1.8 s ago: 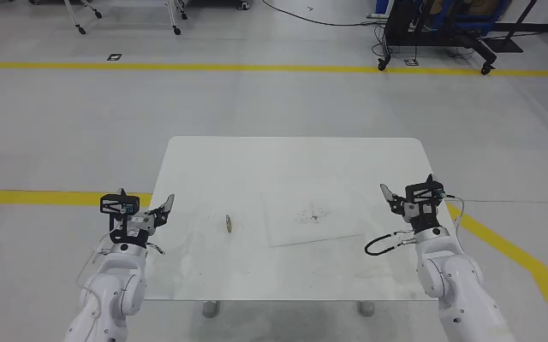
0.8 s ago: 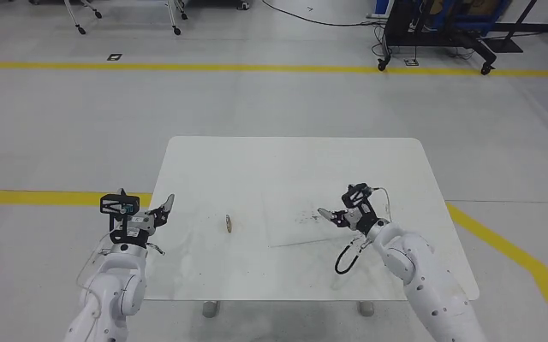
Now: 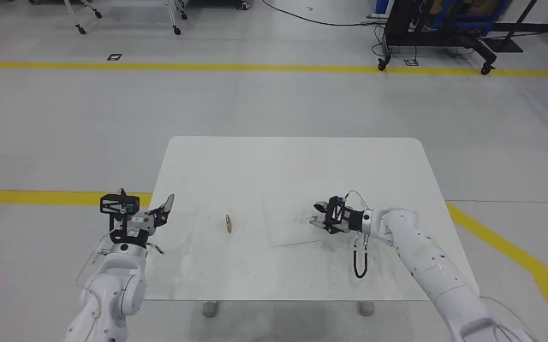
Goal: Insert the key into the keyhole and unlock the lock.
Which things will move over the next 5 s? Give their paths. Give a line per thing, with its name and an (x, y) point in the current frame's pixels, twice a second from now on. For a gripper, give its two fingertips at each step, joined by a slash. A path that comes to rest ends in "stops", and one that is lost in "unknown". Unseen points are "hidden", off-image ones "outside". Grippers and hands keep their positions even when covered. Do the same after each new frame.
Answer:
small silver key: (315, 218) (313, 216) (312, 211) (315, 200) (319, 193) (310, 193) (303, 192) (296, 199) (288, 204) (282, 206) (279, 206)
robot's left gripper: (125, 190)/(180, 197) (125, 190)/(180, 197) (125, 190)/(180, 197) (125, 190)/(180, 197) (124, 190)/(179, 197) (196, 189)/(210, 190) (259, 211)/(254, 199) (265, 214)/(268, 219) (273, 207)/(276, 208) (278, 208)/(281, 208) (278, 208)/(279, 208)
robot's right gripper: (310, 225)/(315, 206) (312, 217)/(312, 217) (310, 214)/(310, 213) (318, 194)/(318, 193) (323, 186)/(323, 186) (313, 188)/(313, 187) (310, 184)/(310, 184) (305, 188)/(305, 188) (289, 199)/(289, 200) (282, 201)/(282, 201) (282, 201)/(282, 201)

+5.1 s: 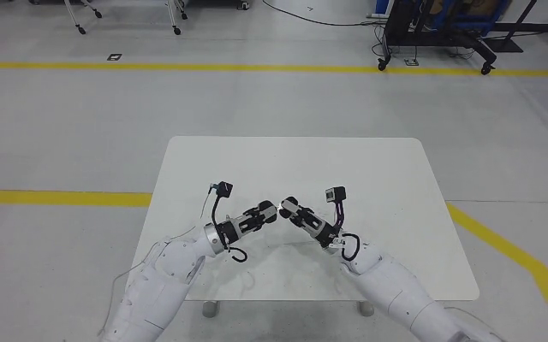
small silver key: (279, 206) (277, 203) (279, 210) (289, 235) (292, 239) (297, 231) (301, 223) (305, 217) stops
robot's left gripper: (278, 208)/(278, 208) (275, 204)/(275, 204) (278, 212)/(278, 212) (289, 236)/(290, 236) (292, 239)/(292, 239) (292, 238)/(292, 238) (277, 220)/(291, 236) (254, 209)/(287, 239) (212, 218)/(251, 230) (224, 221)/(243, 224) (223, 220)/(239, 223)
robot's right gripper: (282, 201)/(282, 201) (289, 200)/(280, 203) (297, 216)/(293, 208) (300, 249)/(299, 228) (294, 244)/(294, 235) (293, 241)/(293, 240) (305, 223)/(305, 222) stops

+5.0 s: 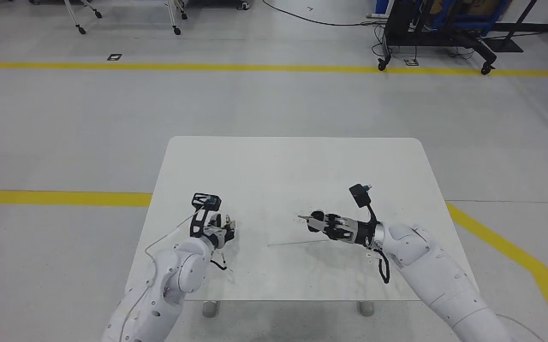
small silver key: (305, 217) (305, 217) (305, 217) (305, 217) (305, 217) (305, 217) (293, 203) (292, 196) (292, 189) (289, 188) (284, 193)
brass padlock: (229, 223) (235, 222) (237, 225) (237, 225) (241, 227) (244, 222) (266, 209) (269, 201) (272, 192) (273, 185) (271, 180)
robot's left gripper: (223, 220)/(239, 223) (235, 219)/(236, 220) (238, 222)/(238, 223) (234, 221)/(243, 225) (240, 221)/(240, 221) (244, 215)/(244, 215) (267, 202)/(268, 202) (276, 199)/(276, 199) (276, 187)/(276, 186) (278, 181)/(278, 180) (273, 170)/(273, 169)
robot's right gripper: (307, 221)/(306, 221) (307, 221)/(306, 221) (307, 221)/(306, 221) (307, 221)/(306, 221) (307, 221)/(306, 221) (307, 221)/(306, 221) (294, 206)/(294, 205) (288, 199)/(288, 199) (292, 190)/(292, 190) (292, 188)/(292, 188) (287, 199)/(287, 200)

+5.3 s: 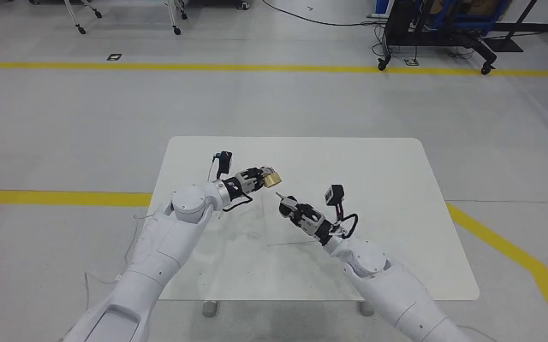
small silver key: (281, 197) (281, 192) (281, 189) (280, 188) (280, 187) (278, 187) (275, 188) (276, 188) (280, 186) stops
robot's right gripper: (282, 199)/(282, 199) (281, 192)/(281, 193) (283, 189)/(283, 190) (281, 188)/(281, 189) (284, 187)/(284, 187) (280, 187)/(280, 187) (272, 190)/(272, 190) (276, 188)/(276, 188) (278, 183)/(280, 192) (288, 179)/(284, 197) (293, 186)/(290, 195)

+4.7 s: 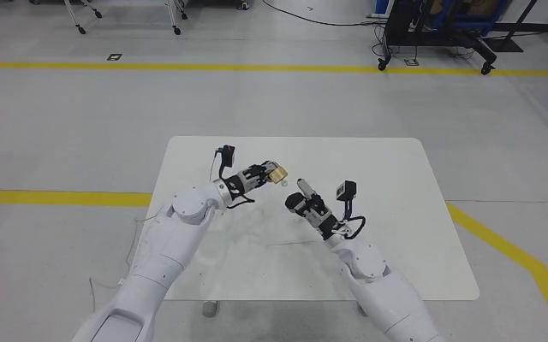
small silver key: (283, 182) (282, 186) (283, 187) (285, 187) (287, 187) (289, 188) (290, 192) (283, 205) (280, 214) (284, 213) (286, 213)
brass padlock: (277, 172) (277, 176) (278, 177) (280, 177) (283, 178) (284, 178) (283, 181) (281, 194) (282, 202) (287, 202) (290, 202)
robot's left gripper: (278, 165)/(278, 165) (281, 167)/(281, 167) (282, 169)/(282, 169) (284, 171)/(284, 171) (285, 171)/(285, 171) (289, 170)/(289, 170) (286, 168)/(286, 168) (283, 171)/(283, 171) (289, 198)/(290, 198) (267, 187)/(289, 174) (237, 147)/(277, 161)
robot's right gripper: (301, 179)/(289, 198) (287, 189)/(286, 194) (284, 190)/(283, 194) (284, 188)/(284, 189) (287, 186)/(287, 186) (287, 187)/(287, 188) (289, 189)/(289, 190) (328, 175)/(301, 200) (356, 173)/(338, 187) (356, 173)/(338, 187) (474, 160)/(449, 144)

